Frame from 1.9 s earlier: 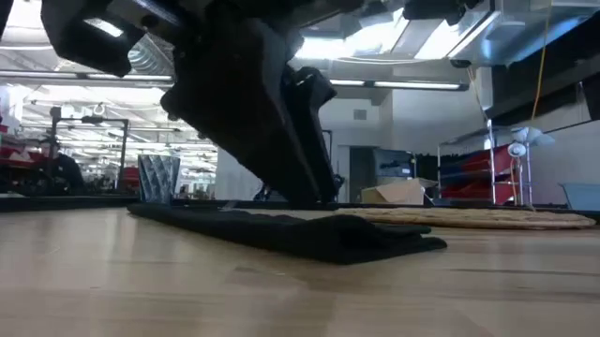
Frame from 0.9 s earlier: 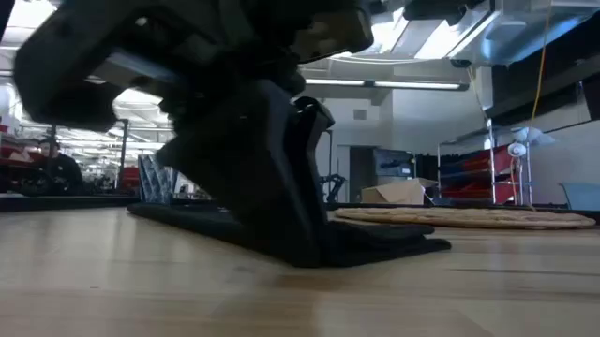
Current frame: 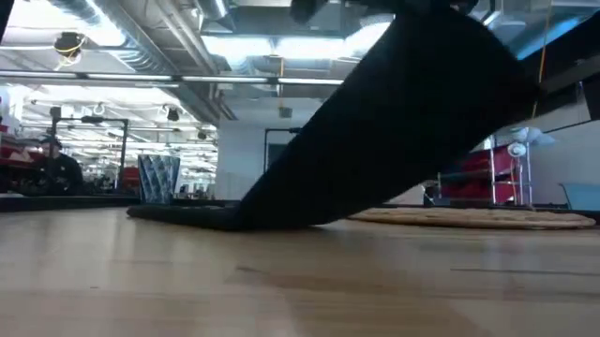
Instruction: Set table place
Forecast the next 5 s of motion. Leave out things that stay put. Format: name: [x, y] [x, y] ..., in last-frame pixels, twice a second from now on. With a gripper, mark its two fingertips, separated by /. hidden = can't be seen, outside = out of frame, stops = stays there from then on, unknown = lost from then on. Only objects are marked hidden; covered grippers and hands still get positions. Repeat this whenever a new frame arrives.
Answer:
black cloth napkin: [367, 140] [351, 127] [328, 145] [290, 162] [263, 174] [244, 184] [229, 193] [227, 197] [225, 203] [231, 211] [234, 215]
left gripper: [412, 19]/[431, 13] outside [311, 19]/[321, 17] [257, 47]/[265, 45] [216, 76]/[224, 74] [194, 100]/[202, 98] [175, 123]/[182, 121] [166, 140]/[173, 139] [177, 156]/[185, 154] [168, 148]/[181, 152] [193, 160]/[207, 165]

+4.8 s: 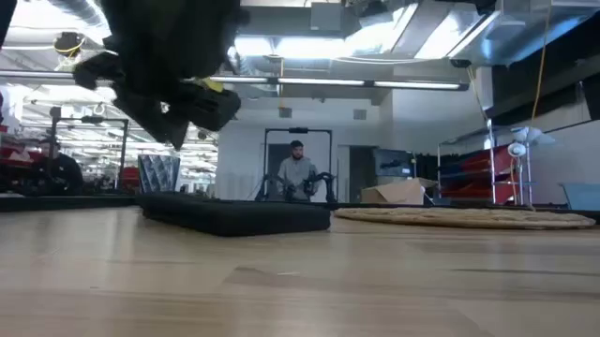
black cloth napkin: [234, 215] [234, 215] [227, 216] [174, 222] [75, 229] [73, 227] [65, 228] [52, 231] [52, 231] [33, 225] [25, 219]
left gripper: [162, 143]/[178, 151] [240, 185]/[250, 187] [262, 207]/[270, 206] [204, 212]/[218, 210] [129, 207]/[146, 205] [126, 196]/[138, 193] [11, 215]/[30, 213] [21, 215]/[41, 213] [80, 208]/[97, 206] [9, 215]/[28, 213] [2, 214]/[7, 211]

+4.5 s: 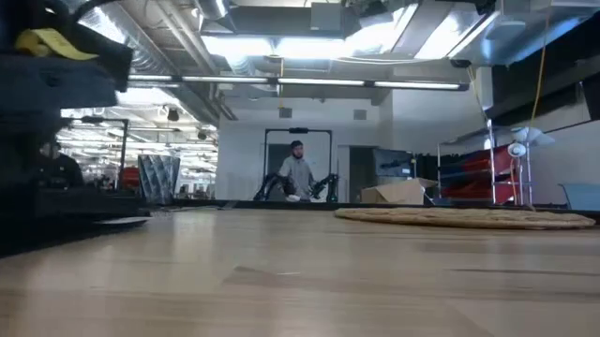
left gripper: [9, 215]/[28, 213] [2, 214]/[7, 211] [79, 178]/[83, 177] [177, 134]/[183, 134] [272, 143]/[277, 143] [334, 126]/[339, 125] [324, 57]/[330, 55] outside [159, 94]/[165, 92] [142, 132]/[148, 131] [151, 170]/[157, 169]

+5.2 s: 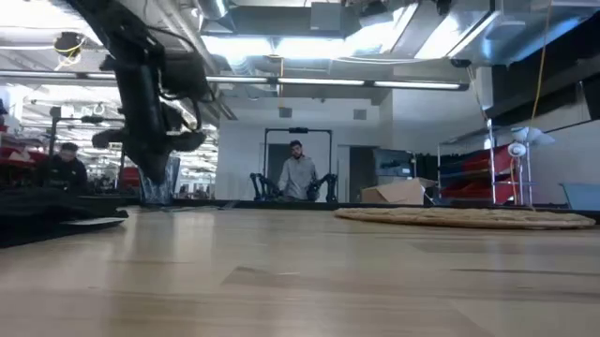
metal table knife: [171, 210] [171, 210] [171, 210] [168, 211] [161, 214] [165, 216] [166, 216] [185, 217] [215, 218] [220, 219] [220, 218]
left gripper: [155, 184]/[161, 184] [154, 194]/[161, 194] [154, 205]/[161, 205] [154, 212]/[161, 212] [156, 215]/[162, 214] [157, 204]/[165, 203] [166, 210]/[173, 209] [188, 215]/[195, 214] [216, 215]/[222, 214] [220, 215]/[227, 213] [234, 216]/[242, 214]

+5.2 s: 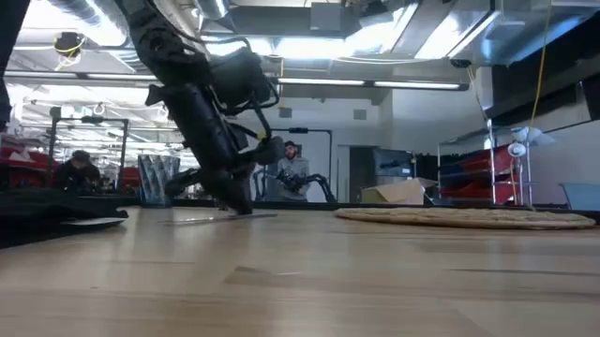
iridescent metal fork: [226, 209] [228, 209] [228, 209] [228, 209] [228, 209] [228, 209] [228, 209] [228, 209] [228, 209] [229, 208] [226, 187]
left gripper: [244, 215]/[251, 214] [271, 202]/[277, 200] [259, 169]/[263, 168] [232, 176]/[236, 176] [225, 177]/[232, 176] [225, 189]/[234, 188] [224, 201]/[236, 200] [223, 204]/[233, 204] [222, 207]/[230, 207] [223, 210]/[230, 209] [228, 184]/[233, 183]

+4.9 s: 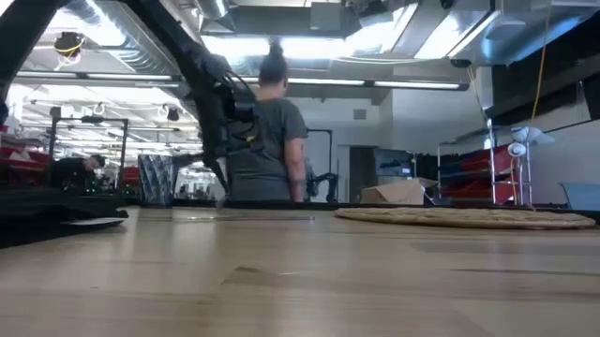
iridescent metal fork: [225, 195] [232, 156] [209, 95] [138, 48] [114, 47] [88, 94] [31, 57] [7, 78] [7, 135] [6, 158] [7, 165]
left gripper: [227, 192]/[232, 191] [234, 152]/[239, 151] [217, 88]/[228, 85] [161, 32]/[175, 29] [142, 24]/[158, 20] [114, 60]/[130, 56] [36, 51]/[42, 46] [0, 86]/[8, 82] [0, 141]/[5, 138] [0, 162]/[0, 159] [0, 168]/[0, 166]

